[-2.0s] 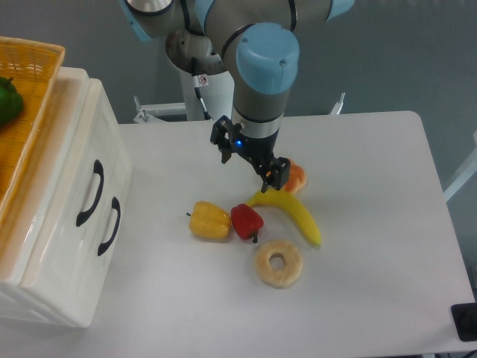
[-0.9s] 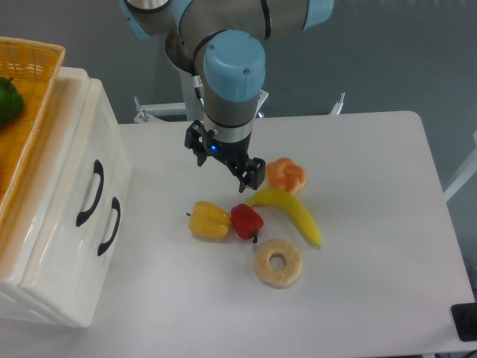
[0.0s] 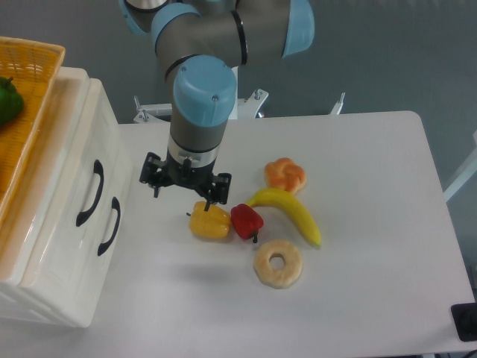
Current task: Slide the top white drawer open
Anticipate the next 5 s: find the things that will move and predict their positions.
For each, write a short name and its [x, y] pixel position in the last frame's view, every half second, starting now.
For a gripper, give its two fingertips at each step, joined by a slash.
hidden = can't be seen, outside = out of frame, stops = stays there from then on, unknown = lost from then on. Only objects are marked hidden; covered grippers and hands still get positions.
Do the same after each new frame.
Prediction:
gripper: [205, 207]/[158, 195] [182, 211]/[135, 204] [168, 211]/[120, 205] [150, 207]/[102, 201] [147, 204]/[99, 197] [143, 206]/[96, 195] [144, 203]/[97, 193] [143, 203]/[96, 193] [143, 204]/[97, 194] [149, 204]/[102, 194] [153, 205]/[106, 195]

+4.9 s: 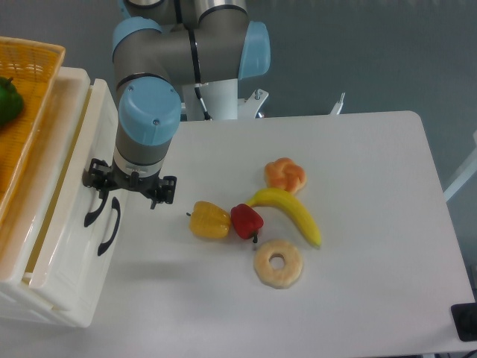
top white drawer: [28, 189] [35, 190] [46, 192] [62, 194] [78, 196] [89, 198] [99, 199] stops
gripper: [151, 204]/[104, 195] [157, 206]/[110, 196] [168, 207]/[121, 197] [182, 208]/[136, 199] [201, 210]/[155, 202] [212, 211]/[166, 204] [223, 211]/[176, 205] [226, 212]/[180, 206] [225, 212]/[179, 206] [220, 213]/[174, 206] [231, 216]/[184, 207]

